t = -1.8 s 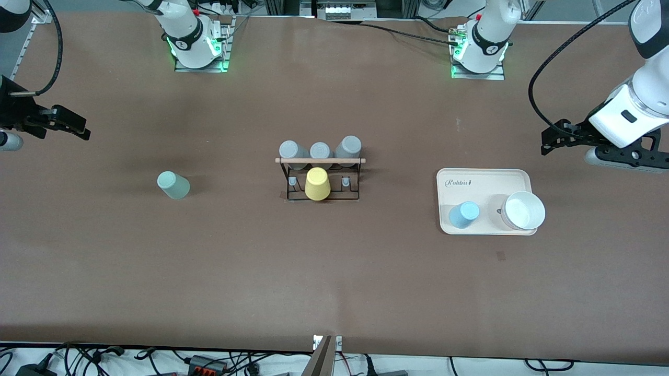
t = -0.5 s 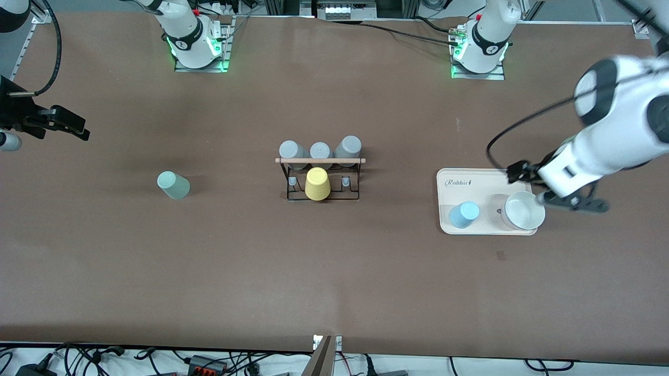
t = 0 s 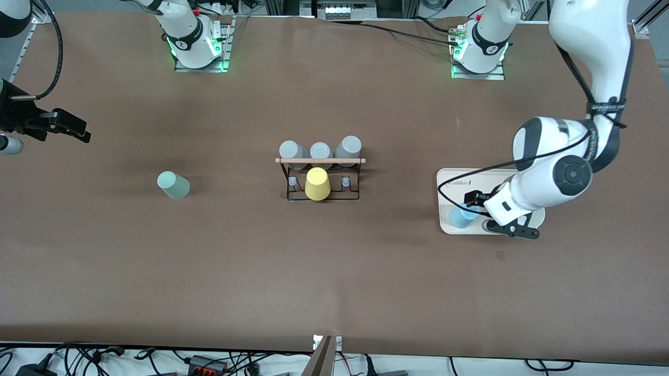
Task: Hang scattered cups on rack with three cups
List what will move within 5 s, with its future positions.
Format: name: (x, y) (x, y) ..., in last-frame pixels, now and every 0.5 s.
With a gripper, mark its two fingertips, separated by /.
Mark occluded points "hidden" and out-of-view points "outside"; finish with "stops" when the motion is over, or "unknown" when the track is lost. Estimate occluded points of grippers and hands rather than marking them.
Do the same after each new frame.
light blue cup: (464, 214) (464, 214) (464, 214) (464, 215) (460, 217) (413, 202) hidden hidden hidden hidden hidden
robot's left gripper: (468, 205)/(498, 210) (457, 206)/(486, 212) (454, 209)/(482, 215) (452, 210)/(475, 215) (453, 212)/(473, 217) (409, 195)/(432, 199) (355, 174)/(378, 175) (344, 170)/(367, 170) (342, 174)/(364, 174) (334, 173)/(356, 173) (335, 179)/(358, 179)

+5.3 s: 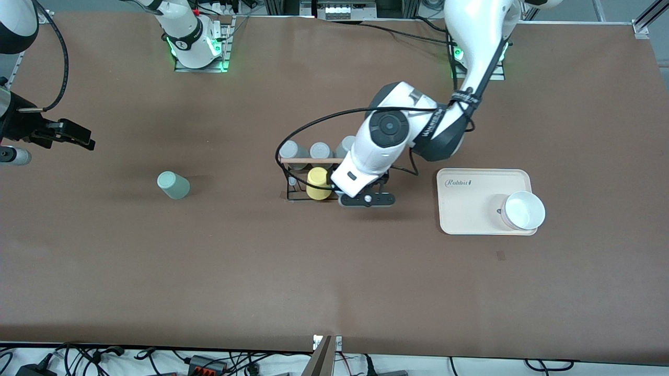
mint green cup: (174, 185) (174, 185) (174, 185) (174, 185) (174, 185) (174, 185) (173, 186) (176, 191) (199, 192) (242, 187) (284, 182)
robot's left gripper: (336, 184)/(368, 184) (417, 206)/(452, 200) (518, 171)/(557, 165) (540, 174)/(578, 168) (541, 159)/(579, 153) (542, 155)/(582, 150) stops
robot's right gripper: (52, 145)/(91, 146) (62, 149)/(100, 151) (102, 175)/(137, 174) (131, 181)/(161, 181) (144, 188)/(173, 188) (153, 186)/(180, 187) (157, 182)/(183, 183) (158, 189)/(178, 189) (199, 186)/(221, 187) (254, 177)/(276, 182) (271, 173)/(293, 178)

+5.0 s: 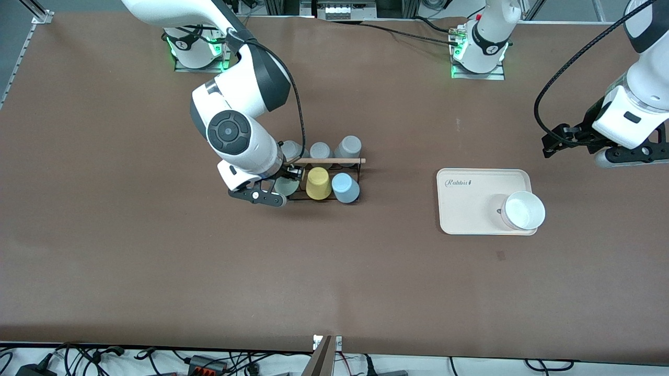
robot's right gripper: (272, 172)/(294, 177) (275, 173)/(296, 178) (278, 178)/(299, 183) (278, 178)/(301, 184) (259, 186)/(290, 195) (168, 199)/(203, 207) (76, 197)/(115, 204) (20, 183)/(64, 186) (35, 166)/(77, 168) (37, 144)/(78, 145) (38, 143)/(79, 145)

